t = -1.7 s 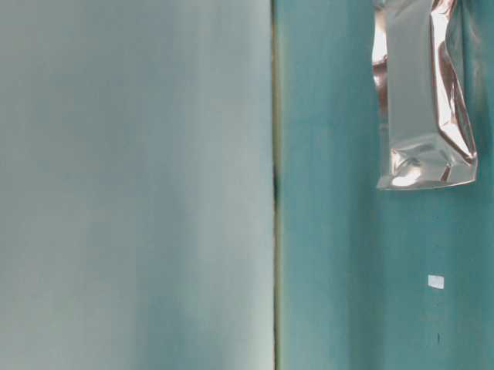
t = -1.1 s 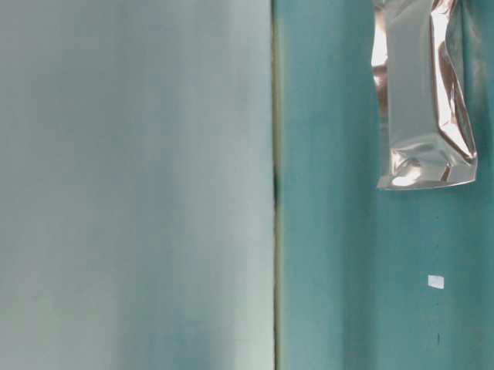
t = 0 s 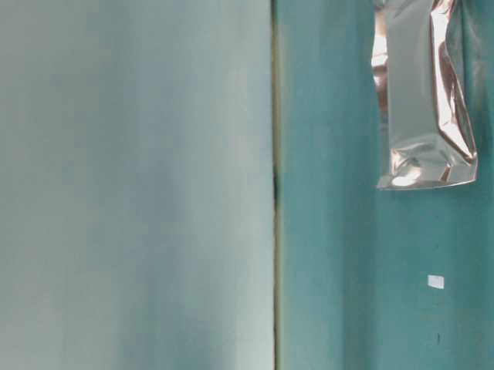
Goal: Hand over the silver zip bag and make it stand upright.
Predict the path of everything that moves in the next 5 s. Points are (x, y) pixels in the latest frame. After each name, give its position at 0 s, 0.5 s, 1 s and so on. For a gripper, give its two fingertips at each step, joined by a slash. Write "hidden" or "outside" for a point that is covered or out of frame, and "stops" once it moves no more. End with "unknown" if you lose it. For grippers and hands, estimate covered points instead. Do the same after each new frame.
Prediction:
silver zip bag: (422, 71) (422, 71) (422, 71) (422, 71) (422, 71) (423, 70) (424, 70) (421, 69) (396, 69) (339, 61) (299, 53)
left gripper: outside outside outside outside (397, 9)/(455, 0) outside outside outside outside (266, 8)/(270, 8) (213, 25)/(215, 25)

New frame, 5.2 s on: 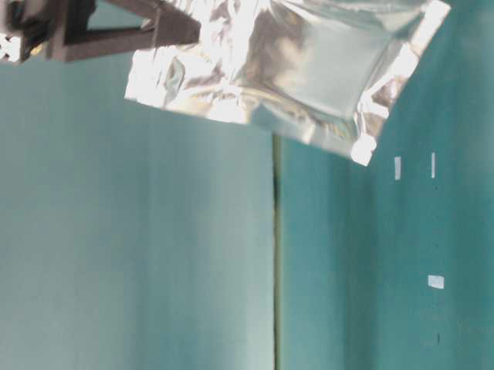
silver zip bag: (286, 54) (281, 101) (285, 124) (296, 129) (298, 145) (304, 149) (305, 154) (306, 156) stops
left gripper: (199, 32)/(201, 32) (194, 88)/(195, 88) (202, 117)/(203, 118) (219, 129)/(219, 131) (225, 144)/(225, 146) (232, 154)/(232, 156) (234, 162)/(234, 163) (238, 166)/(238, 167) (241, 170)/(241, 170) stops
right gripper: outside outside outside outside outside outside outside outside (306, 261)/(294, 261) (347, 217)/(331, 225) (376, 167)/(358, 184)

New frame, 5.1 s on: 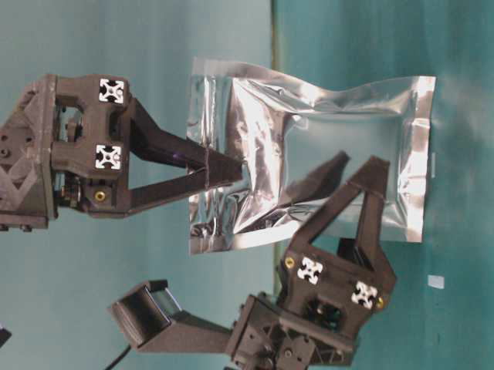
silver zip bag: (307, 158) (312, 158) (313, 160) (315, 159) (311, 152) (311, 152) (311, 151) (312, 151) (314, 152) (317, 152) (320, 154)
left gripper: (242, 171)/(242, 172) (252, 169)/(252, 170) (252, 171)/(252, 172) (255, 170)/(255, 171) (282, 143)/(251, 166) (248, 144)/(227, 155) (197, 127)/(190, 126) (175, 90)/(174, 89) (166, 58)/(169, 55) (159, 30)/(164, 26) (156, 17)/(161, 14)
right gripper: (381, 159)/(361, 177) (382, 165)/(369, 176) (383, 171)/(374, 177) (388, 169)/(380, 176) (390, 170)/(381, 177) (392, 172)/(383, 178) (394, 173)/(385, 178) (395, 174)/(387, 179) (397, 174)/(388, 179) (403, 174)/(394, 179) (407, 174)/(398, 179)

